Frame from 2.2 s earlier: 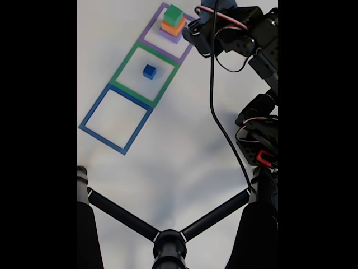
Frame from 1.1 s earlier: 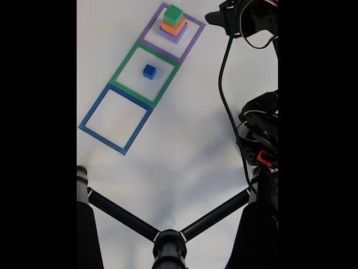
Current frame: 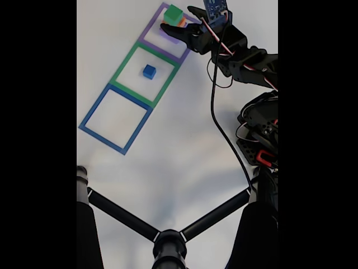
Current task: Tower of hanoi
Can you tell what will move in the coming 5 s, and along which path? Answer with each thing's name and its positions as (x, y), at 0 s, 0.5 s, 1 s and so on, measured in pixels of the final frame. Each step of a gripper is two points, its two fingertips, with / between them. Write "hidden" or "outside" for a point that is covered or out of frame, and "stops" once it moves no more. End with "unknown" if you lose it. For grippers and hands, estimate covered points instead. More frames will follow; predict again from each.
green cube: (173, 15) (173, 15) (173, 15) (173, 15) (173, 15) (173, 15) (172, 15) hidden hidden hidden (152, 66)
black robot gripper: (161, 25)/(188, 7) (157, 22)/(185, 4) (157, 24)/(184, 6) (154, 22)/(181, 5) (153, 20)/(177, 5) (159, 17)/(176, 6) (161, 14)/(175, 6) (149, 0)/(163, 0) (148, 25)/(160, 17) (147, 50)/(158, 33) (142, 76)/(151, 54)

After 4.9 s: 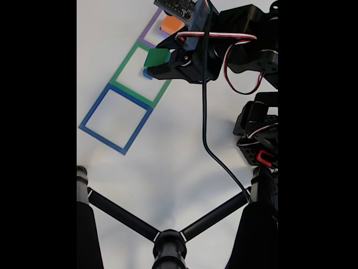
green cube: (157, 59) (133, 93) (120, 109) (117, 111) stops
black robot gripper: (147, 70)/(156, 47) (125, 102)/(131, 83) (113, 117)/(118, 99) (111, 122)/(115, 102) (112, 122)/(117, 101) (120, 100)/(123, 86) (152, 69)/(155, 62) (199, 52)/(203, 45) (165, 73)/(182, 52) (152, 81)/(169, 58) (148, 84)/(164, 61)

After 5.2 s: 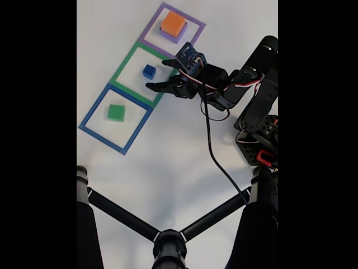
small blue cube: (149, 72) (149, 72) (150, 71) (147, 69) (154, 55) (176, 61) (163, 77) (128, 99) (115, 105) (112, 109) (113, 110)
black robot gripper: (146, 85)/(162, 62) (142, 83)/(157, 62) (144, 77)/(152, 65) (141, 73)/(149, 62) (149, 63)/(158, 49) (170, 71)/(179, 54) (158, 86)/(164, 69) (123, 106)/(127, 91) (110, 111)/(114, 98) (108, 115)/(112, 102) (109, 116)/(112, 102)

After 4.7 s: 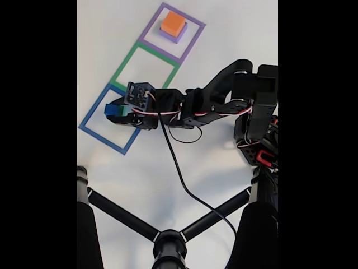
black robot gripper: (107, 117)/(111, 103) (110, 115)/(113, 102) (109, 128)/(113, 101) (122, 90)/(126, 75) (139, 56)/(144, 48) (169, 34)/(180, 24) (200, 12)/(216, 0) (182, 23)/(212, 10) (173, 30)/(210, 10) (167, 31)/(202, 9) (160, 33)/(194, 10)

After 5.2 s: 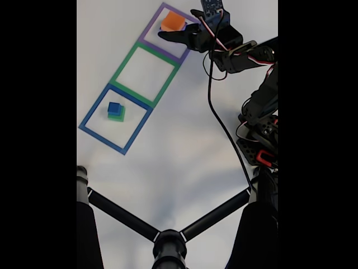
orange block: (173, 24) (173, 24) (173, 24) (173, 24) (172, 24) (170, 23) (168, 21) (163, 7) (170, 11) (167, 40) (157, 67)
black robot gripper: (158, 34)/(191, 11) (152, 34)/(184, 10) (150, 35)/(180, 11) (150, 37)/(180, 13) (155, 33)/(180, 15) (157, 30)/(178, 16) (157, 28)/(176, 16) (155, 15)/(173, 4) (163, 22)/(181, 3) (159, 52)/(178, 30) (149, 77)/(163, 58)

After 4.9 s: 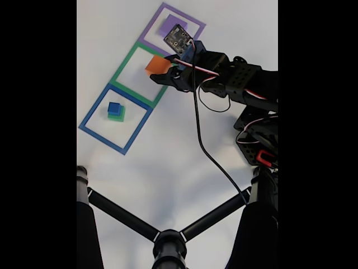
orange block: (158, 67) (152, 69) (145, 71) stops
black robot gripper: (150, 76)/(164, 58) (143, 78)/(158, 60) (138, 79)/(150, 61) (139, 79)/(152, 62) (133, 83)/(148, 60) (135, 53)/(143, 43) (159, 53)/(162, 45) (183, 69)/(185, 61) (155, 94)/(163, 71) (135, 116)/(143, 84) (124, 124)/(131, 90)

